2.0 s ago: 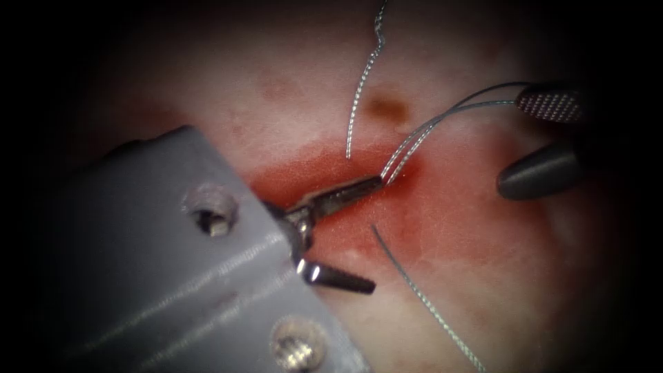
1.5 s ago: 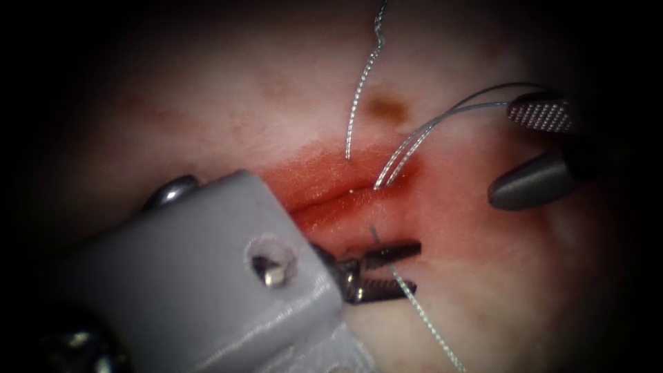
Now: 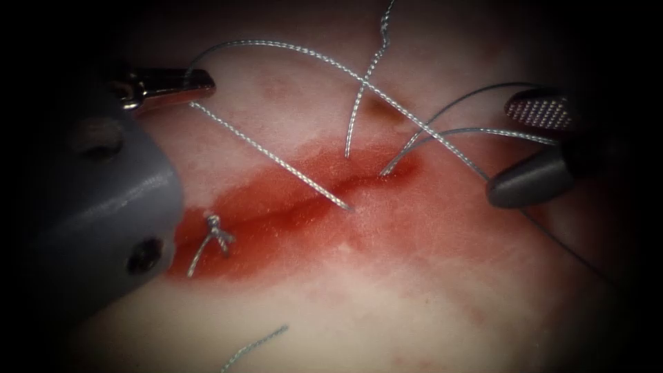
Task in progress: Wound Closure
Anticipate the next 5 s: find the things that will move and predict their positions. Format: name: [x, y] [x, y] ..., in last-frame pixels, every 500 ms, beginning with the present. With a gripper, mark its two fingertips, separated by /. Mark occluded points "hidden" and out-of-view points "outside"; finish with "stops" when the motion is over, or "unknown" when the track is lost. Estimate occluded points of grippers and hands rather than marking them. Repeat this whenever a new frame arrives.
braided suture thread: [357, 130] [326, 130] [316, 140] [306, 171] [294, 180] [285, 187] [285, 189] [303, 198] [320, 209] [308, 213] [302, 215]
left gripper: [212, 81]/[214, 90] outside outside outside outside outside [114, 90]/[88, 166] [190, 284]/[183, 288] [243, 298]/[223, 346] [261, 193]/[251, 299] [305, 212]/[346, 284]
right gripper: [506, 108]/[487, 194] [515, 103]/[498, 190] [535, 97]/[521, 180] [535, 96]/[520, 179] [532, 96]/[517, 180] [528, 96]/[513, 181] [522, 98]/[506, 183] [515, 103]/[499, 188] [509, 108]/[491, 193] [502, 111]/[483, 196] [500, 112]/[482, 197]

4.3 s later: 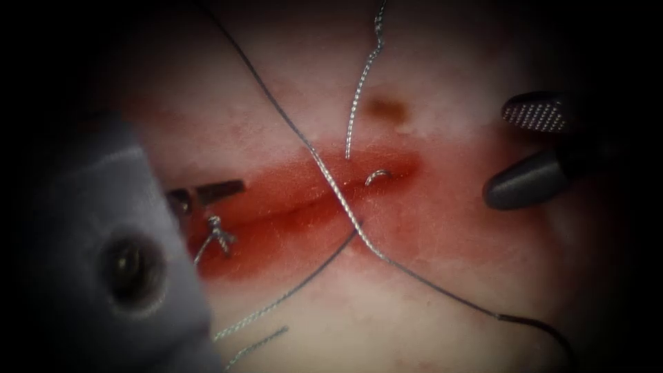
braided suture thread: [311, 212] [305, 214] [299, 216] [292, 218] [276, 218] [259, 217] [256, 215] [254, 213] [250, 225] [249, 228] [269, 228]
curved suture needle: [551, 346] [551, 346] [551, 346] [552, 347] [556, 350] [548, 344] [543, 328] [538, 312] [397, 213] [281, 137] [252, 125]
left gripper: [243, 185]/[212, 306] [288, 204]/[308, 290] [332, 223]/[404, 275] [357, 233]/[450, 268] [358, 216]/[394, 253] [318, 205]/[327, 214] [300, 221]/[307, 230] [283, 237]/[287, 245] [182, 153]/[180, 164] [85, 92]/[83, 103] [62, 87]/[60, 98]
right gripper: [502, 111]/[484, 196] [501, 112]/[482, 197] [499, 112]/[481, 197] [500, 112]/[481, 198] [493, 114]/[475, 201] [490, 116]/[471, 203] [489, 117]/[469, 204] [488, 117]/[468, 204] [485, 118]/[465, 204] [445, 141]/[422, 226] [400, 197]/[382, 259]

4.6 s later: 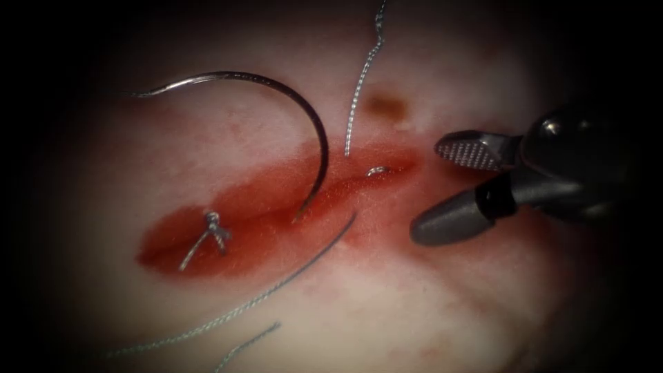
braided suture thread: [249, 228] [275, 228] [300, 228] [322, 228] [323, 226] [311, 223] [313, 223] [319, 225] [327, 228] [330, 228] [321, 221]
curved suture needle: [261, 123] [250, 125] [239, 127] [229, 128] [226, 128] [230, 130] [235, 134] [239, 139] [240, 141] [236, 140] [225, 138]
left gripper: [67, 83]/[65, 93] [61, 88]/[58, 99] [54, 94]/[52, 104] [48, 97]/[46, 108] [47, 98]/[45, 109] [48, 100]/[46, 111] [50, 102]/[48, 112] [51, 103]/[49, 114] [52, 104]/[50, 114] [52, 104]/[50, 114] outside
right gripper: [435, 147]/[411, 232] [391, 209]/[374, 266] [347, 271]/[337, 301] [338, 327]/[334, 339] [395, 276]/[374, 302] [402, 198]/[370, 229] [343, 261]/[336, 266] [336, 267]/[331, 271] [348, 299]/[345, 304] [356, 311]/[354, 316] [337, 268]/[335, 272]

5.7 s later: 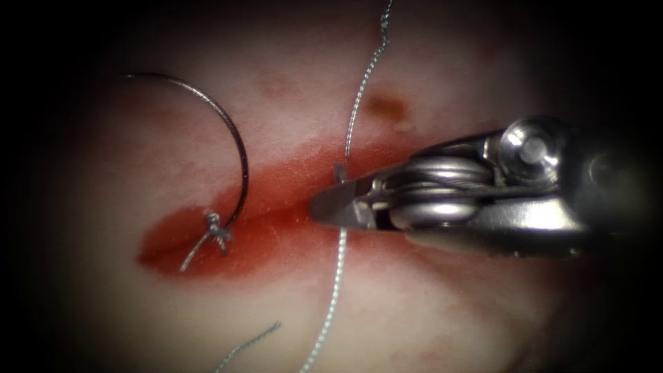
braided suture thread: [309, 212] [298, 212] [298, 211] [297, 203] [293, 195] [290, 192] [291, 191] stops
left gripper: outside outside [193, 27]/[178, 253] [208, 78]/[202, 265] [230, 156]/[217, 304] [239, 213]/[210, 343] [234, 226]/[211, 337] [245, 272]/[221, 338] [233, 285]/[209, 338] [212, 268]/[185, 341] [196, 247]/[161, 347]
right gripper: [311, 207]/[309, 210] [288, 221]/[286, 224] [289, 214]/[287, 217] [285, 172]/[283, 175] [282, 126]/[279, 130] [282, 105]/[279, 108] [282, 103]/[280, 106] [289, 97]/[286, 100] [294, 92]/[292, 95] stops

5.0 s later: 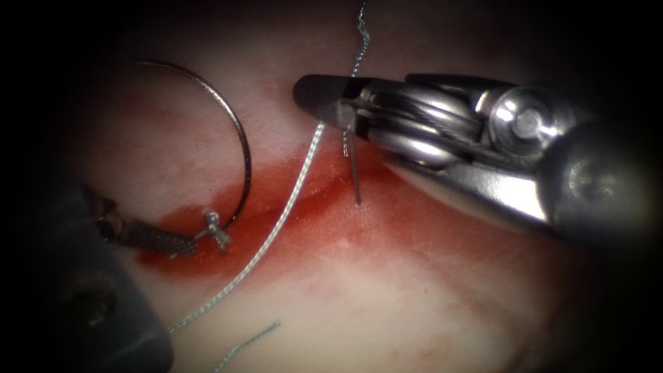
braided suture thread: [293, 186] [296, 191] [290, 160] [270, 144] [273, 169] [295, 140] [298, 150] [292, 158] [295, 150] [306, 130] [295, 135]
curved suture needle: [211, 130] [211, 130] [212, 131] [213, 133] [213, 135] [213, 138] [217, 140] stops
left gripper: [196, 247]/[161, 347] [212, 370]/[186, 372] [191, 260]/[184, 274] [130, 206]/[123, 221] [116, 217]/[106, 234] [184, 133]/[179, 148] [217, 123]/[211, 138] [221, 138]/[215, 152] [228, 151]/[223, 166] [224, 185]/[219, 200] [220, 227]/[210, 242]
right gripper: [295, 88]/[293, 91] [297, 87]/[295, 90] [296, 89]/[289, 94] [350, 79]/[340, 85] [388, 91]/[385, 97] [271, 180]/[270, 189] [255, 218]/[255, 226] [235, 218]/[234, 226] [195, 186]/[195, 194] [203, 85]/[201, 91] [203, 70]/[199, 79]

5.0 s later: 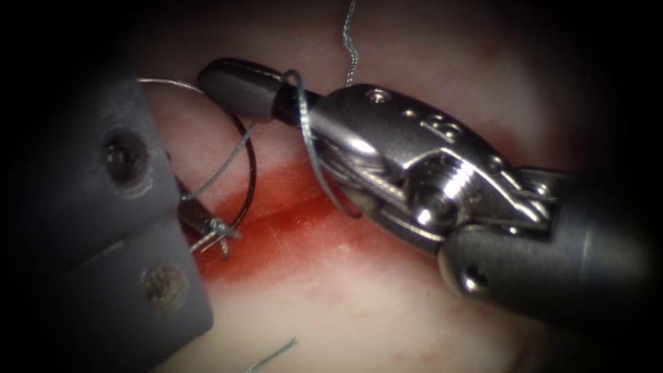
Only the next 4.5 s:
braided suture thread: [295, 135] [297, 133] [296, 138] [290, 152] [290, 157] [290, 163] [289, 176] [291, 183] [315, 177] [333, 173]
left gripper: [220, 227]/[210, 242] [200, 208]/[192, 223] [197, 129]/[191, 147] [204, 111]/[198, 128] [234, 115]/[229, 134] [253, 119]/[248, 137] [233, 122]/[227, 138] [231, 136]/[225, 153] [238, 148]/[233, 165] [227, 147]/[221, 165]
right gripper: [203, 70]/[199, 79] [235, 87]/[231, 96] [232, 135]/[231, 145] [223, 180]/[224, 190] [209, 198]/[210, 208] [200, 222]/[201, 231] [209, 264]/[212, 274] [237, 270]/[241, 280] [233, 241]/[236, 250] [224, 203]/[227, 213]

